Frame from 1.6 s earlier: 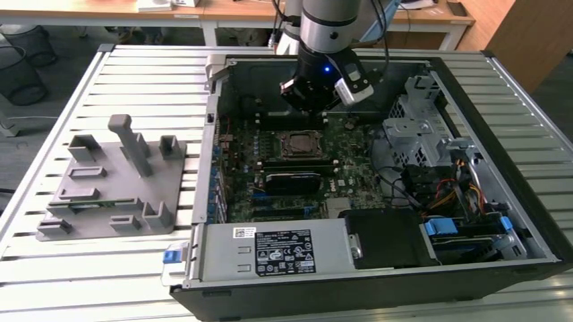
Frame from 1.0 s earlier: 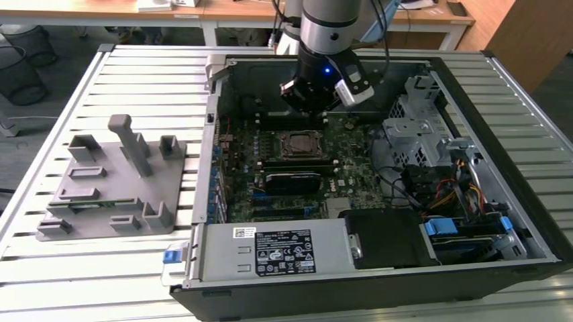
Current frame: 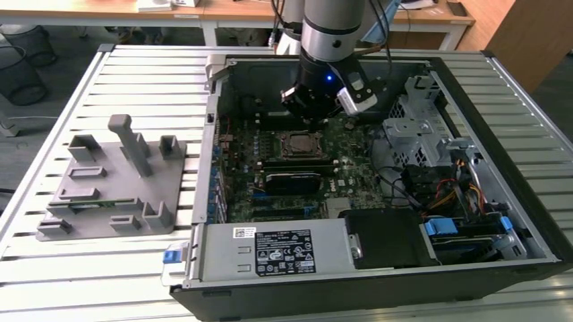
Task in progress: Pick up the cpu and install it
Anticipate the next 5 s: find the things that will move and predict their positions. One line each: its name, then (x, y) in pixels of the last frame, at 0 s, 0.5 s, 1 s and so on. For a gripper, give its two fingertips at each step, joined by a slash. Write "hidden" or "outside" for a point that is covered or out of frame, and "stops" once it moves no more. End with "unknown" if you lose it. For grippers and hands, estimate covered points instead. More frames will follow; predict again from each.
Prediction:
gripper: (311, 133)/(311, 133) (310, 135)/(310, 135) (310, 138)/(310, 138) (309, 140)/(309, 140) (309, 142)/(309, 142) (309, 143)/(308, 143) (308, 144)/(308, 144) (308, 146)/(308, 146) stops

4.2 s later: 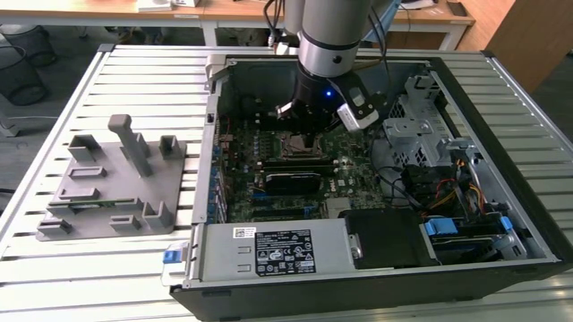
gripper: (307, 148)/(307, 148) (307, 149)/(307, 149) (307, 150)/(306, 150) (305, 150)/(305, 150) (303, 151)/(303, 151) (301, 151)/(301, 151) (299, 150)/(299, 150) (297, 148)/(297, 148) (297, 149)/(296, 149) stops

